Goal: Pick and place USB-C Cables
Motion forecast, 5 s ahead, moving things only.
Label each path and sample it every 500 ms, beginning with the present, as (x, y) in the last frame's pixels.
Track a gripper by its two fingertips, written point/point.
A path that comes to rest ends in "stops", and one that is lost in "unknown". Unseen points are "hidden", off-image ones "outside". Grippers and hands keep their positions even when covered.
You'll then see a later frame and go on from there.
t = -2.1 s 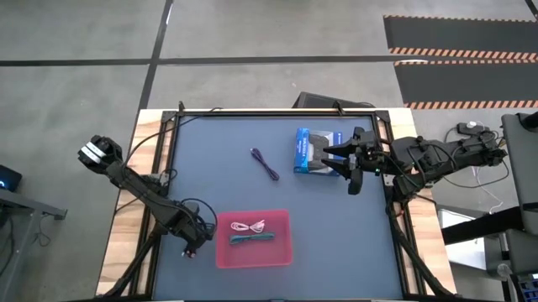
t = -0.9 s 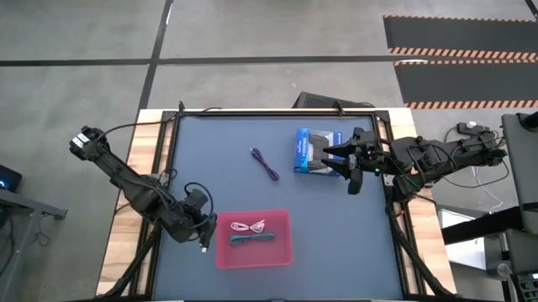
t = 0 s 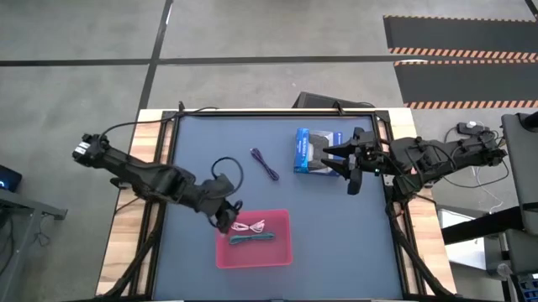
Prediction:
black coiled cable: (230, 217) (244, 229) (248, 231) (248, 231) (247, 232) (246, 237) stops
robot's left gripper: (237, 212)/(238, 213) (251, 225)/(251, 226) (255, 227)/(255, 228) (256, 228)/(256, 229) (252, 232)/(252, 233) (253, 236)/(253, 237) stops

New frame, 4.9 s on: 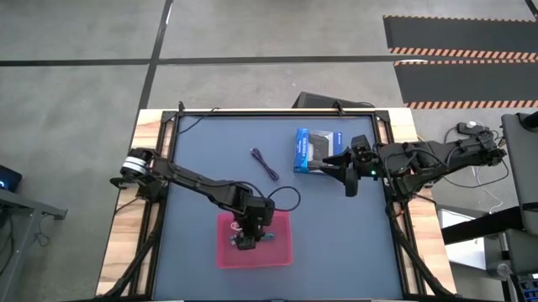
robot's left gripper: (255, 238)/(255, 238) (252, 244)/(252, 244) (253, 247)/(253, 248) (252, 244)/(252, 249) (243, 238)/(242, 243) (225, 200)/(225, 206) (221, 167)/(222, 172) (221, 150)/(222, 155) (225, 140)/(227, 144) (225, 134)/(227, 138) (224, 131)/(227, 135)
robot's right gripper: (320, 168)/(322, 161) (320, 168)/(322, 161) (320, 168)/(322, 161) (320, 168)/(322, 161) (319, 164)/(322, 158) (308, 161)/(313, 156) (292, 129)/(298, 125) (291, 124)/(296, 120) (289, 118)/(294, 113) (284, 116)/(288, 113) (273, 133)/(276, 130)

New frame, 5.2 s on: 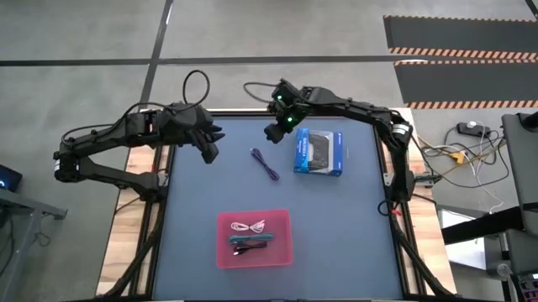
purple coiled cable: (265, 164) (265, 164) (265, 164) (265, 164) (265, 164) (266, 164) (264, 162) (258, 181) (259, 212) (262, 216) (263, 221)
robot's left gripper: (222, 130)/(225, 134) (225, 119)/(227, 123) (224, 113)/(225, 117) (225, 109)/(226, 113) (225, 109)/(226, 113) (225, 109)/(226, 113) (220, 108)/(221, 112) (218, 110)/(220, 114) (218, 110)/(219, 114) (223, 112)/(224, 116) (230, 114)/(231, 118)
robot's right gripper: (268, 137)/(271, 134) (266, 154)/(270, 151) (267, 160)/(272, 156) (263, 157)/(268, 153) (263, 167)/(268, 163) (266, 167)/(267, 166) (265, 162)/(265, 162) (266, 184)/(266, 183) (268, 214)/(268, 214) (273, 217)/(273, 216) (274, 221)/(274, 220)

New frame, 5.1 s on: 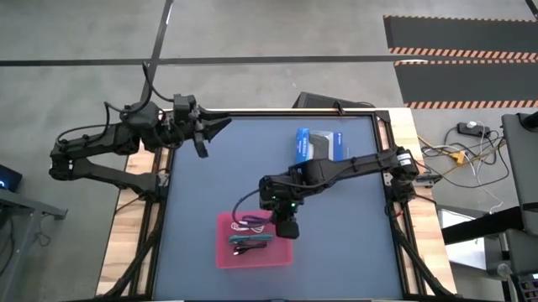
purple coiled cable: (263, 221) (259, 225) (250, 229) (251, 232) (255, 243) (260, 254) stops
robot's left gripper: (230, 114)/(231, 118) (230, 114)/(231, 118) (229, 114)/(230, 118) (227, 113)/(228, 117) (227, 113)/(229, 117) (227, 113)/(228, 117) (224, 114)/(225, 118) (229, 123)/(230, 126) (244, 127)/(244, 129) (278, 133)/(277, 135) (287, 140)/(288, 142)
robot's right gripper: (274, 222)/(274, 222) (271, 226)/(271, 225) (259, 233)/(258, 232) (258, 231)/(258, 230) (263, 252)/(263, 252) (261, 254)/(261, 250) (259, 250)/(260, 245) (272, 218)/(273, 212) (298, 189)/(298, 183) (317, 186)/(317, 180) (325, 182)/(325, 176)

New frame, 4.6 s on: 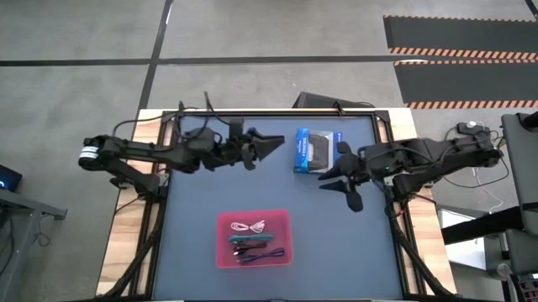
robot's left gripper: (283, 137)/(283, 139) (287, 140)/(288, 142) (288, 140)/(288, 143) (278, 141)/(279, 145) (254, 144)/(255, 148) (240, 151)/(241, 156) (234, 154)/(235, 159) (224, 156)/(224, 161) (220, 163)/(220, 168) (215, 166)/(215, 171) (215, 166)/(215, 171)
robot's right gripper: (319, 186)/(318, 180) (327, 178)/(326, 172) (331, 166)/(331, 160) (331, 164)/(331, 158) (344, 153)/(345, 148) (353, 151)/(353, 145) (362, 161)/(362, 155) (363, 164)/(363, 158) (353, 162)/(354, 156) (342, 167)/(343, 161) (343, 160)/(345, 156)

